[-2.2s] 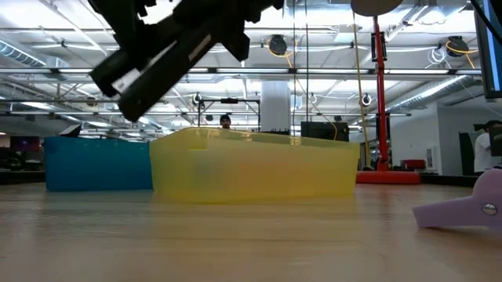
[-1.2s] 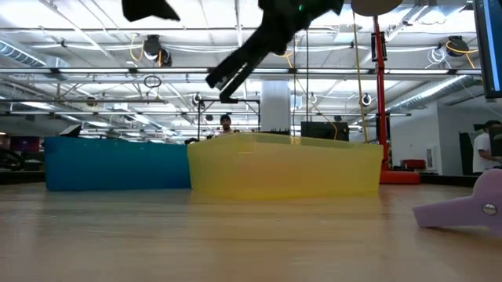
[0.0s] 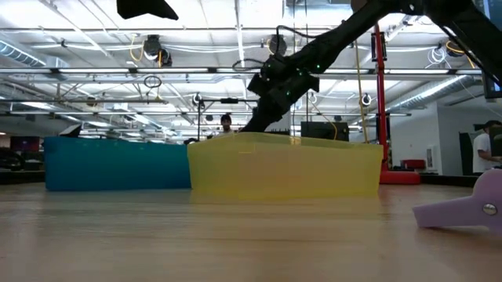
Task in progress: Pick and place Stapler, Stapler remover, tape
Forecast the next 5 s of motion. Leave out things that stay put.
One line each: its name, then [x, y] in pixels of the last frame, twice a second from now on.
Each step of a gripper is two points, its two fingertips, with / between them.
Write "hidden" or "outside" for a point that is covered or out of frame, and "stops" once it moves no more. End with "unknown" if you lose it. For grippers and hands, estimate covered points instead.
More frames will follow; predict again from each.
blue plastic bin: [146, 164] [133, 164] [130, 164] stops
robot's left gripper: [177, 20]/outside [177, 20]/outside [177, 20]/outside [177, 21]/outside [151, 47]/[161, 8] [132, 72]/[156, 53] [139, 73]/[164, 56] [154, 28]/outside outside outside outside
robot's right gripper: [244, 127]/[242, 129] [247, 141]/[246, 141] [258, 152]/[257, 151] [261, 154]/[259, 151] [239, 113]/[239, 109] [241, 115]/[240, 115] [223, 122]/[223, 122] [228, 143]/[228, 143] [234, 152]/[234, 152] [240, 159]/[240, 159] [239, 115]/[239, 115]

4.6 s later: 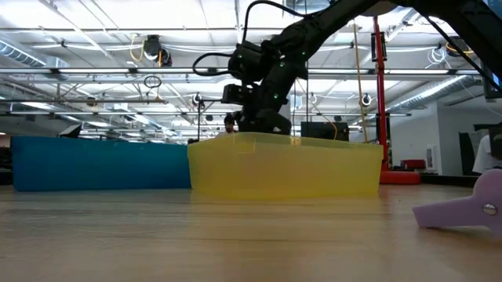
translucent yellow bin: [284, 166] [284, 166] [284, 166] [284, 166] [283, 167] [282, 167] [282, 167] [282, 167] [281, 167] [271, 167] [266, 167]
robot's right gripper: [238, 158]/[238, 158] [249, 108]/[249, 108] [257, 141]/[257, 141] [250, 156]/[250, 156] [243, 152]/[243, 152] [245, 142]/[245, 142] [315, 127]/[315, 127] [347, 167]/[347, 167] [338, 165]/[338, 165] [331, 163]/[331, 163] [325, 160]/[325, 160]

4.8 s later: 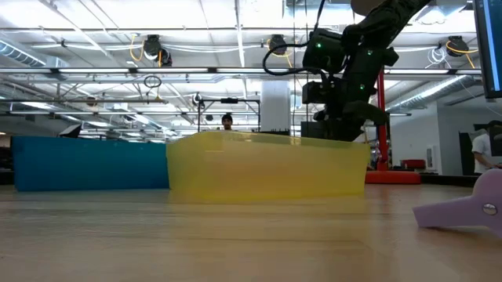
robot's right gripper: [325, 160]/[325, 160] [326, 144]/[326, 144] [377, 133]/[377, 133] [372, 155]/[372, 155] [409, 151]/[409, 151] outside outside outside outside outside outside

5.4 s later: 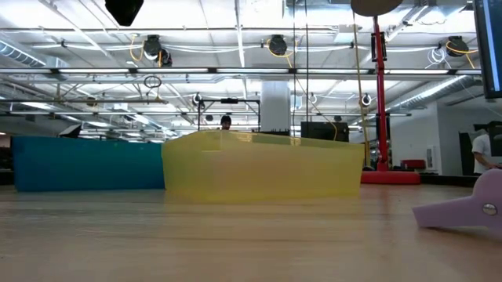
mint green and white stapler: hidden hidden hidden hidden hidden hidden [450, 51] [351, 50] [268, 56] [247, 107] hidden
robot's right gripper: outside outside outside outside outside outside outside [331, 32]/[327, 47] [257, 41]/[258, 48] [229, 101]/[232, 103] [230, 128]/[232, 129]

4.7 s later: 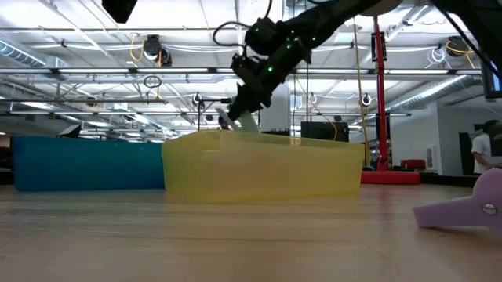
robot's left gripper: outside outside [165, 3]/outside [164, 3]/outside [163, 5]/outside [161, 1]/outside [162, 2]/outside outside outside outside outside
robot's right gripper: [229, 114]/[232, 116] [230, 133]/[233, 134] [239, 145]/[241, 145] [243, 148]/[245, 148] [247, 151]/[248, 150] [247, 151]/[248, 150] [261, 87]/[261, 91] [361, 33]/[351, 46] [417, 67]/[408, 82] [441, 84]/[429, 103] [436, 85]/[423, 103]

